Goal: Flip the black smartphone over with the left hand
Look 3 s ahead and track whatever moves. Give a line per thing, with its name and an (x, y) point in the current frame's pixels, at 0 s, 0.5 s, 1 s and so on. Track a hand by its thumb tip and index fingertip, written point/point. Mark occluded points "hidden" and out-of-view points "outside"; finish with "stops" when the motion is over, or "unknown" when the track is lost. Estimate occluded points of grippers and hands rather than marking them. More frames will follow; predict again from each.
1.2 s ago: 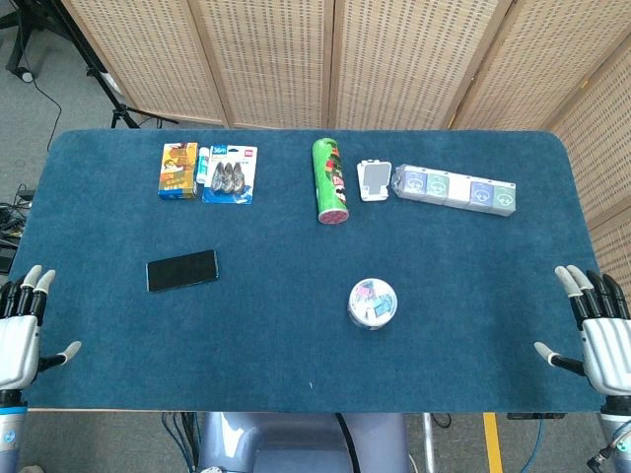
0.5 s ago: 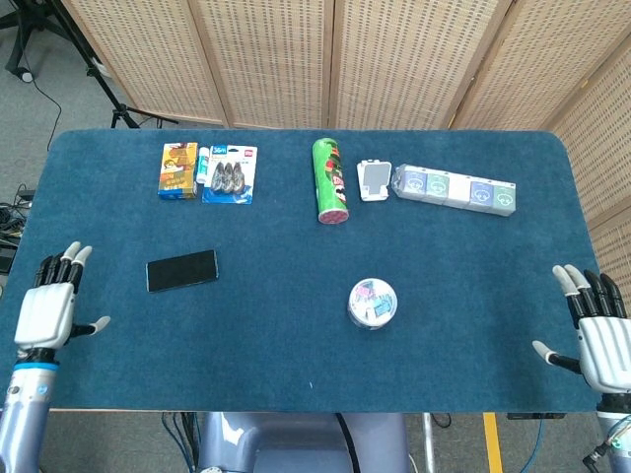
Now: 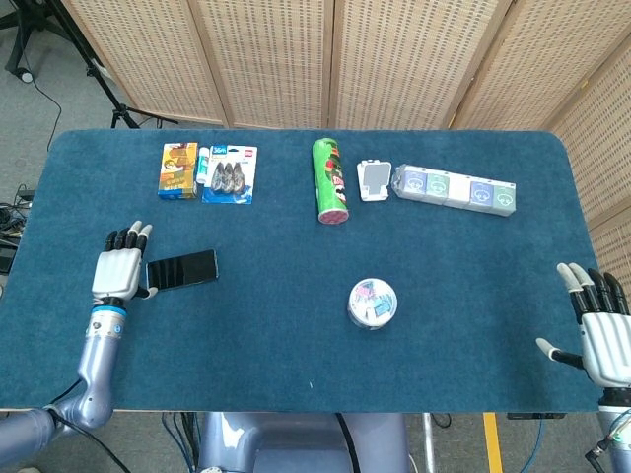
left robot hand: (156, 290)/(151, 226) (175, 291)/(174, 229) (177, 289)/(179, 238) (176, 291)/(182, 249) (173, 288)/(184, 246) (168, 278)/(181, 231) (162, 269)/(167, 205)

